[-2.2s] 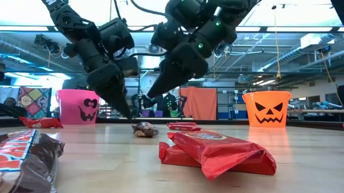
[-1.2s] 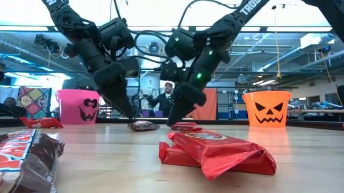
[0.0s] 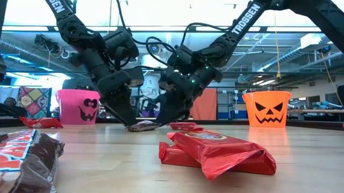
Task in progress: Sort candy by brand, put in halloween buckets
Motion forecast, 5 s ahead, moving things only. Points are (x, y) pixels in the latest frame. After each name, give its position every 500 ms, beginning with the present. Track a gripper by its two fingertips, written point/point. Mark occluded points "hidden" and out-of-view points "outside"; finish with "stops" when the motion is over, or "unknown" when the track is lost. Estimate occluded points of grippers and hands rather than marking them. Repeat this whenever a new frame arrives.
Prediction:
brown Baby Ruth candy bar: (142, 127) (143, 127) (137, 125) (142, 117) (149, 100) (146, 95) (143, 90) (140, 86) (123, 85) (95, 88) hidden
robot's left gripper: (133, 131)/(134, 128) (134, 129)/(136, 127) (130, 119)/(132, 116) (135, 110)/(137, 106) (139, 91)/(140, 84) (144, 83)/(145, 77) (143, 84)/(143, 77) (142, 82)/(142, 81) (124, 74)/(125, 73) (93, 74)/(95, 74) (86, 85)/(91, 86)
robot's right gripper: (157, 121)/(158, 125) (155, 122)/(155, 123) (148, 116)/(148, 116) (151, 101)/(151, 101) (153, 78)/(153, 78) (146, 69)/(146, 69) (142, 64)/(142, 64) (140, 65)/(140, 65) (154, 84)/(157, 82) (138, 107)/(140, 108) (135, 107)/(138, 108)

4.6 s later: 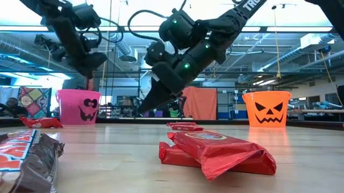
brown Baby Ruth candy bar: (27, 162) (27, 162) (27, 162) (27, 162) (27, 162) (27, 162) (27, 161) (25, 158) (23, 154) (62, 121) (100, 87)
robot's left gripper: (89, 77)/(91, 78) (85, 87)/(92, 89) (84, 73)/(97, 75) (127, 53)/(132, 43) (124, 64)/(127, 51) (82, 72)/(65, 43) (18, 140)/outside (22, 167)/outside (5, 166)/(3, 166) (95, 95)/(94, 95) (100, 74)/(100, 74)
robot's right gripper: (138, 110)/(141, 111) (135, 107)/(138, 108) (137, 109)/(138, 109) (161, 114)/(163, 109) (166, 130)/(167, 128) (184, 123)/(183, 117) (185, 109)/(186, 104) (184, 110)/(186, 106) (187, 112)/(188, 107) (192, 121)/(192, 116) (170, 109)/(172, 108)

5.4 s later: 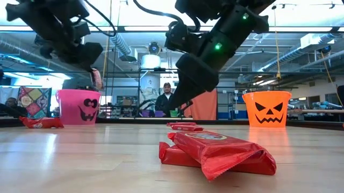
red KitKat bar: (41, 123) (41, 123) (41, 123) (41, 123) (41, 123) (41, 123) (35, 122) (56, 119) (112, 102) (142, 92) (149, 100)
robot's left gripper: (91, 71)/(91, 71) (76, 76)/(77, 77) (72, 86)/(76, 87) (103, 74)/(106, 73) (63, 99)/(64, 98) (51, 115)/(51, 117) (47, 123)/(45, 127) (58, 124)/(58, 125) (128, 99)/(128, 99) (154, 90)/(154, 90) (161, 95)/(161, 96)
robot's right gripper: (171, 108)/(172, 106) (177, 113)/(177, 111) (179, 113)/(180, 111) (193, 118)/(193, 114) (189, 116)/(190, 112) (188, 115)/(189, 111) (188, 115)/(188, 111) (186, 113)/(187, 110) (166, 85)/(168, 87) (162, 78)/(164, 85) (164, 90)/(167, 95)

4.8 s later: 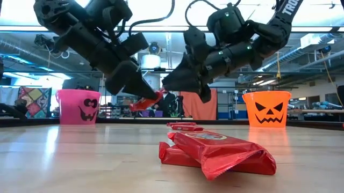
red KitKat bar: (147, 101) (151, 100) (150, 100) (169, 101) (221, 85) (259, 81) (270, 90) hidden hidden hidden hidden
robot's left gripper: (157, 97)/(157, 98) (162, 94)/(162, 95) (162, 93)/(163, 94) (156, 96)/(161, 99) (160, 96)/(167, 97) (161, 96)/(167, 96) (162, 94)/(169, 93) (163, 86)/(171, 87) (159, 96)/(166, 97) (142, 95)/(147, 94) (118, 60)/(116, 54)
robot's right gripper: (162, 82)/(165, 89) (165, 90)/(167, 95) (165, 91)/(165, 91) (180, 91)/(180, 91) (234, 70)/(234, 70) (265, 72)/(265, 72) (268, 83)/(273, 81) (245, 67)/(250, 69) (229, 51)/(233, 61) (229, 64)/(232, 74) (224, 48)/(225, 60)

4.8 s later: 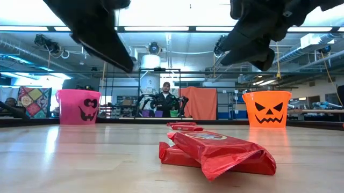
red KitKat bar: hidden hidden hidden hidden hidden (46, 107) (124, 75) (171, 36) (183, 39) (189, 54) (212, 68)
robot's left gripper: (133, 72)/(134, 69) (70, 72)/(70, 64) outside outside outside (45, 115)/(48, 115) (143, 69)/(147, 66) (188, 23)/(191, 19) (192, 15)/(196, 10) (187, 31)/(196, 22) (169, 66)/(182, 61)
robot's right gripper: (222, 51)/(223, 64) (223, 58)/(225, 65) (221, 94)/(223, 94) (214, 99)/(215, 97) (210, 101)/(211, 98) (186, 78)/(188, 82) (176, 73)/(179, 77) (168, 51)/(171, 57) (167, 48)/(171, 51) (178, 67)/(178, 67) (216, 94)/(216, 94)

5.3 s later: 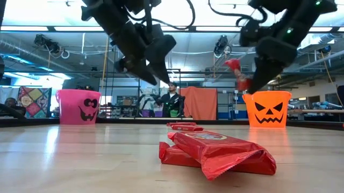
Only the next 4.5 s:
red KitKat bar: (239, 76) (258, 62) (268, 73) (269, 70) (266, 75) (253, 99) (239, 123) stops
robot's left gripper: (157, 84)/(169, 82) (167, 100)/(179, 98) (172, 97)/(183, 95) (184, 91)/(193, 88) (181, 97)/(191, 95) (195, 89)/(202, 82) (183, 95)/(189, 91) (173, 97)/(178, 92) (171, 115)/(176, 112) (173, 121)/(178, 121)
robot's right gripper: (250, 94)/(250, 94) (266, 77)/(266, 77) (281, 97)/(281, 97) (278, 86)/(278, 86) (284, 78)/(285, 78) (281, 79)/(282, 79) (271, 88)/(276, 86) (245, 77)/(248, 77) (248, 72)/(250, 72) (247, 70)/(249, 70)

